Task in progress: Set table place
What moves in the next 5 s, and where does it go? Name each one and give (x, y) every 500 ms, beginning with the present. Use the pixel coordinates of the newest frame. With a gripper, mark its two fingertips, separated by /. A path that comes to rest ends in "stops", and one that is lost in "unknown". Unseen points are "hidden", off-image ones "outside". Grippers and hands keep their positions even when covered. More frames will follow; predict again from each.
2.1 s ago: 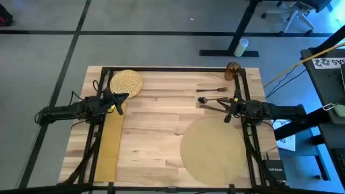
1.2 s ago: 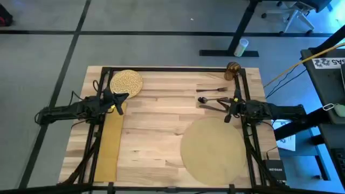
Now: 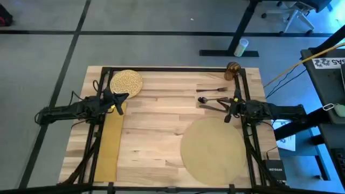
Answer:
yellow cloth napkin: (111, 141) (111, 141) (111, 141) (111, 141) (111, 141) (111, 141) (111, 141) (111, 141) (112, 140) (134, 131) (146, 128)
left gripper: (129, 95)/(128, 93) (129, 95)/(128, 93) (129, 94)/(128, 93) (131, 97)/(131, 95) (128, 110)/(128, 106) (121, 122)/(124, 117) (115, 129)/(124, 126) (115, 134)/(125, 130) (119, 132)/(123, 130) (134, 121)/(136, 120) (146, 119)/(148, 117)
right gripper: (217, 100)/(217, 101) (217, 100)/(217, 101) (217, 100)/(217, 101) (217, 100)/(217, 101) (217, 100)/(217, 101) (217, 100)/(217, 101) (217, 100)/(217, 101) (216, 101)/(216, 102) (214, 106)/(214, 108) stops

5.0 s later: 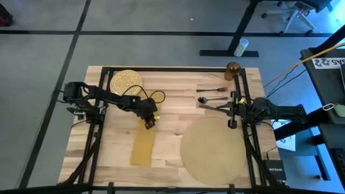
yellow cloth napkin: (146, 128) (148, 130) (149, 131) (152, 128) (161, 118) stops
left gripper: (146, 119)/(148, 117) (144, 123)/(149, 120) (139, 142)/(147, 141) (147, 141)/(150, 140) (160, 128)/(164, 127) (156, 135)/(163, 131) (156, 148)/(162, 138) (155, 154)/(161, 144) (156, 155)/(161, 145) (157, 155)/(162, 146) (159, 154)/(163, 146)

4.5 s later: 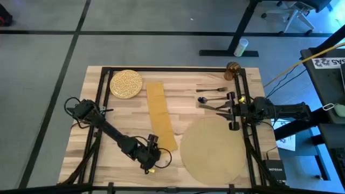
left gripper: (157, 155)/(162, 146) (159, 154)/(163, 146) (161, 152)/(164, 146) (165, 149)/(166, 145) (167, 147)/(168, 145) (168, 149)/(169, 147) (169, 140)/(170, 138) (169, 126)/(170, 124) (168, 113)/(169, 111) (166, 103)/(167, 101) (163, 99)/(164, 98)

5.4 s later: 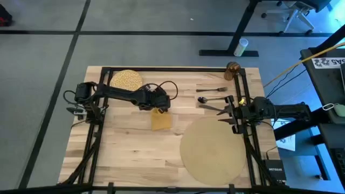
left gripper: (160, 98)/(162, 96) (156, 98)/(159, 96) (154, 99)/(161, 94) (152, 100)/(161, 95) (151, 109)/(160, 104) (153, 112)/(161, 106) (152, 103)/(161, 98) (150, 97)/(158, 92) (148, 102)/(156, 97) (148, 108)/(156, 102) (150, 105)/(158, 100)

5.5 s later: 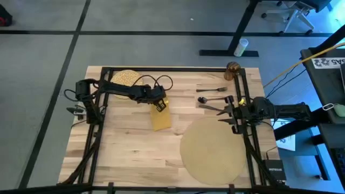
left gripper: (153, 102)/(161, 97) (151, 99)/(159, 95) (150, 97)/(158, 93) (148, 100)/(154, 95) stops

